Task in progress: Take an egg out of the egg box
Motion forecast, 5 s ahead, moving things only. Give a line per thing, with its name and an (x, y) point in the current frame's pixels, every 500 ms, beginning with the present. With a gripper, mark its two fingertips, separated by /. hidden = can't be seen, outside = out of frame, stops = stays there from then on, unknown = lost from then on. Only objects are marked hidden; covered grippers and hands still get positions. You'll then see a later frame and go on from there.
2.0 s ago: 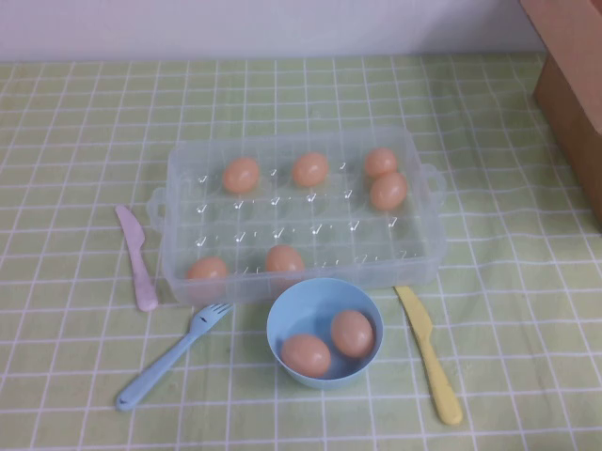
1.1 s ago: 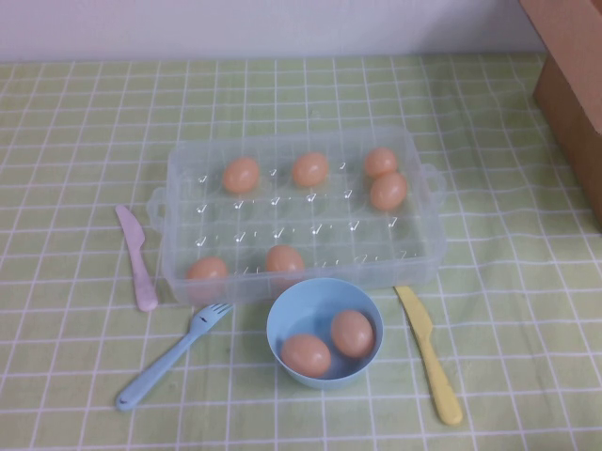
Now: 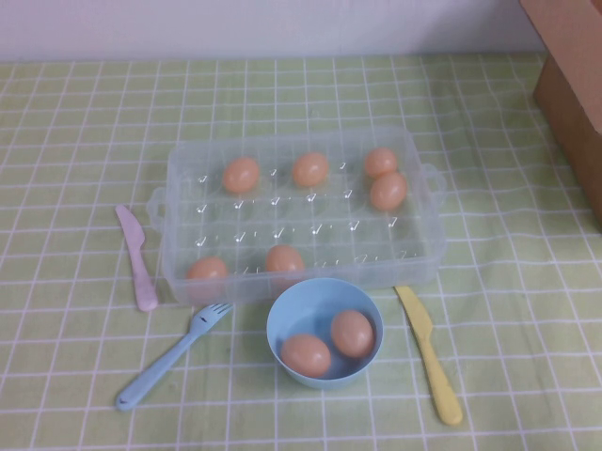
brown egg: (388, 191) (388, 191) (388, 191) (388, 191) (388, 191) (388, 191) (388, 191) (388, 191) (388, 194) (391, 188) (320, 157)
robot's right gripper: outside outside outside (581, 161)/(581, 161) (466, 160)/(466, 160) (402, 175)/(402, 175) (367, 187)/(400, 171) (368, 189)/(402, 173) (367, 197)/(400, 181) (374, 192)/(400, 180) (293, 163)/(319, 149)

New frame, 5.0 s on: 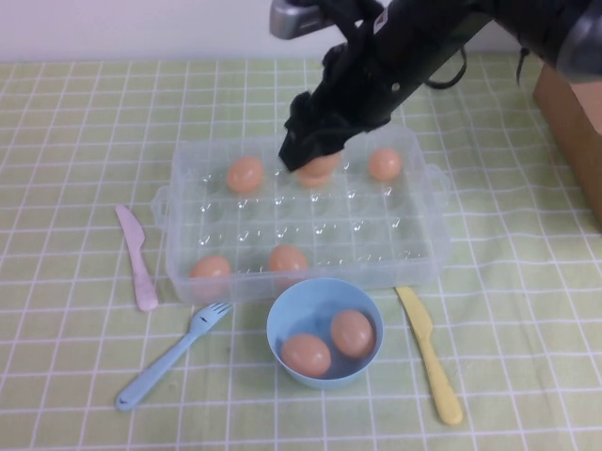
brown egg: (320, 157) (342, 229) (352, 288) (329, 288) (301, 317) stops
robot's right gripper: (293, 163)/(319, 149) (310, 249)/(339, 229) (330, 287)/(358, 268) (308, 287)/(337, 274) (276, 312)/(310, 296) (287, 286)/(291, 284) (465, 184)/(465, 184) (499, 284)/(500, 284) (538, 362)/(538, 361) outside outside

